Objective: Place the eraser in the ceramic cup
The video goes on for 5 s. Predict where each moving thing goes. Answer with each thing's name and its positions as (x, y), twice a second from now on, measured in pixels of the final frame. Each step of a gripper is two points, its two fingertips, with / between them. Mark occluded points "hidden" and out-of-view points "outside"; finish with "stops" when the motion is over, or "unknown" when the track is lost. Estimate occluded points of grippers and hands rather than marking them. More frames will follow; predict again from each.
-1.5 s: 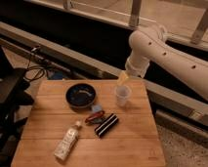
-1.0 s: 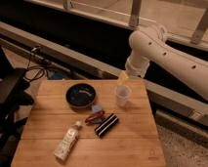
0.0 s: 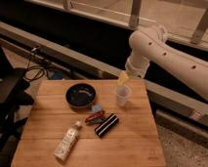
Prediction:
robot's right gripper: (120, 87)/(140, 78) (120, 87)/(139, 78) (118, 88)/(138, 78) (118, 89)/(137, 78) (116, 90)/(136, 79) (115, 97)/(136, 89) (115, 113)/(140, 113) (110, 113)/(135, 112) (108, 114)/(133, 112) (107, 114)/(131, 112) (105, 115)/(128, 112)

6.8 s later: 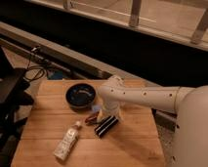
black and white striped eraser: (107, 125) (107, 125) (107, 125) (107, 125) (107, 122) (108, 117) (109, 112) (110, 106) (111, 101) (112, 96) (113, 91)
brown patterned snack packet: (95, 117) (95, 117) (96, 117) (96, 117) (96, 117) (95, 117) (94, 117) (93, 117) (92, 117) (91, 117) (90, 117)
robot's right gripper: (100, 122)/(121, 121) (100, 121)/(121, 120) (101, 122)/(122, 121) (105, 123)/(125, 124) (106, 122)/(121, 123) (109, 122)/(118, 123) (111, 122)/(118, 122) (114, 119)/(116, 119) (114, 109)/(117, 109) (111, 98)/(113, 98) (114, 87)/(116, 87)

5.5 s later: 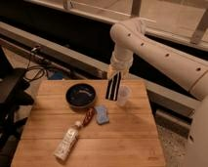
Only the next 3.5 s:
black and white striped eraser: (114, 85) (119, 78) (119, 76) (120, 75) (120, 75) (121, 75) (124, 78) (127, 82)
robot's right gripper: (118, 78)/(120, 78) (122, 72)/(125, 72) (123, 71)/(125, 70) (122, 70)/(125, 70) (122, 70)/(125, 70) (125, 68)/(127, 68) (125, 70)/(135, 70) (120, 75)/(140, 75)

